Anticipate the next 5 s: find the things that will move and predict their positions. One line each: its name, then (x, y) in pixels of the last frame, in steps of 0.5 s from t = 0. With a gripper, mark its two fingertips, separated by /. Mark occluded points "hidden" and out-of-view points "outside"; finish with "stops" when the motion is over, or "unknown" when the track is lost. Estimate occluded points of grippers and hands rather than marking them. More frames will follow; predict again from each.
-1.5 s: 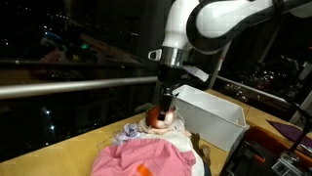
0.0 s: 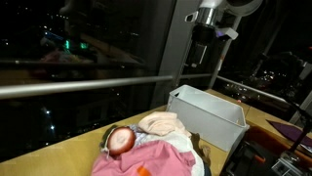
red and white plush radish: (118, 140) (95, 145) (92, 144) stops
peach cloth: (162, 124) (162, 124) (162, 124) (162, 124) (162, 124) (162, 124) (162, 124) (162, 124) (162, 127) (161, 135) (160, 131)
lavender patterned garment: (130, 136) (129, 137) (128, 137) (128, 137) (128, 137) (128, 137) (128, 137) (128, 137) (128, 139) (126, 143) (126, 139)
pink shirt with orange print: (143, 161) (143, 161) (143, 161) (143, 161) (143, 161) (143, 161) (143, 161) (143, 161) (141, 163) (135, 167) (133, 166)
gripper: (190, 69)/(191, 73) (208, 73)/(213, 78) (217, 83)/(225, 88) (217, 83)/(224, 88) (217, 83)/(224, 88) (217, 83)/(224, 88) (213, 87)/(221, 92) (187, 110)/(194, 120) (153, 127)/(157, 145) (146, 154)/(147, 173) (142, 157)/(142, 166)

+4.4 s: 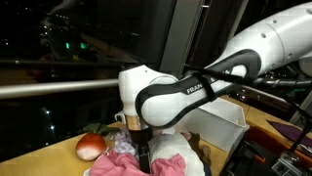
peach cloth: (161, 136) (160, 132) (159, 127) (166, 120) (190, 107) (223, 84) (254, 68) (249, 69) (237, 76) (220, 91) (213, 97)
lavender patterned garment: (126, 144) (126, 140) (126, 135) (138, 124) (173, 99) (210, 72) (240, 58) (237, 59) (228, 68) (209, 84) hidden
white towel: (174, 154) (171, 149) (169, 144) (175, 129) (199, 94) (235, 62) (263, 42) (261, 45) (246, 55) (226, 78) hidden
gripper: (146, 153)/(148, 173) (143, 157)/(143, 167) (138, 154)/(138, 156) (155, 115)/(155, 115) (187, 79)/(187, 79) (225, 49)/(225, 49) (261, 25)/(261, 25) (250, 36)/(250, 36) (238, 44)/(238, 44) (218, 66)/(219, 67) (212, 69)/(217, 74)

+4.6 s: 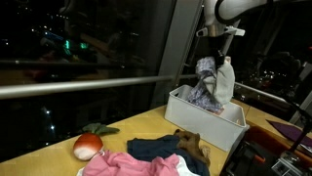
peach cloth: (216, 94) (212, 98) (208, 102) (205, 106) (205, 106) hidden hidden hidden (205, 106) stops
pink shirt with orange print: (131, 166) (131, 166) (131, 166) (131, 166) (128, 167) (125, 169) (125, 170) (126, 169) (131, 165) (148, 148) (165, 122)
navy garment: (168, 157) (168, 157) (168, 157) (168, 157) (170, 160) (172, 163) (173, 164) (172, 162) (167, 157) (172, 149) (183, 132)
white sock: (185, 169) (185, 169) (185, 169) (185, 169) (183, 169) (181, 169) (182, 170) (182, 168) (183, 162) (194, 151) (204, 142)
gripper: (217, 68)/(218, 70) (209, 68)/(215, 74) (186, 80)/(194, 89) (171, 122)/(179, 136) (160, 161)/outside (164, 170)/outside (164, 172)/outside outside (161, 158)/(161, 162) (170, 126)/(170, 128) (187, 99)/(188, 101)

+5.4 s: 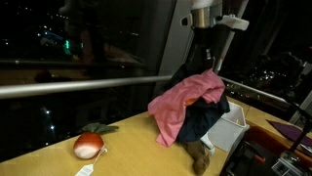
pink shirt with orange print: (183, 101) (223, 73) (226, 70) (215, 85) (209, 108) (209, 108) (209, 108) (209, 108) hidden hidden hidden
navy garment: (197, 105) (230, 76) (234, 73) (222, 90) (214, 101) (214, 101) (214, 101) (214, 101) hidden hidden hidden
gripper: (207, 74)/(207, 75) (240, 43)/(241, 44) (242, 44)/(242, 45) (225, 60)/(226, 62) (216, 61)/(219, 65) (198, 78)/(201, 85) (193, 113)/(195, 125) (202, 126)/(203, 142) (206, 133)/(208, 151) (208, 135)/(208, 152) (203, 135)/(202, 152)

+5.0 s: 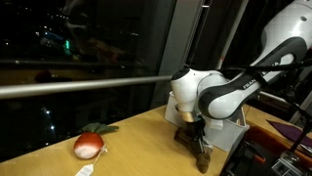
white sock: (205, 141) (203, 142) (202, 143) hidden hidden hidden (188, 148) stops
brown plush animal: (195, 149) (192, 146) (189, 144) (186, 143) (182, 144) (177, 147) stops
gripper: (203, 135)/(202, 152) (200, 137)/(198, 153) (198, 142)/(196, 156) (195, 147)/(194, 153) (190, 149)/(190, 149) (186, 132)/(186, 132) (190, 113)/(190, 114) (180, 120)/(178, 131) (180, 136)/(175, 154) (181, 139)/(174, 159) (189, 136)/(183, 155)

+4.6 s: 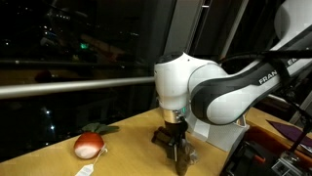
white sock: (188, 148) (189, 148) (189, 148) hidden hidden hidden hidden hidden hidden (233, 105) hidden
brown plush animal: (175, 148) (175, 147) (176, 146) (176, 145) (175, 144) (173, 143) (179, 119) (203, 86) (218, 75) (219, 95) (215, 109)
gripper: (182, 138)/(176, 158) (190, 136)/(183, 154) (190, 138)/(183, 155) (185, 144)/(179, 161) (181, 148)/(178, 159) (179, 150)/(178, 152) (185, 127)/(185, 127) (211, 90)/(211, 90) (225, 77)/(225, 78) (223, 77)/(222, 83) (211, 70)/(210, 81)

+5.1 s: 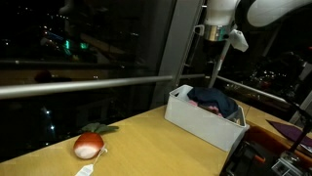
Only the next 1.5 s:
gripper: (207, 70)/(207, 81) (172, 80)/(171, 94) (138, 100)/(135, 114) (111, 112)/(104, 129)

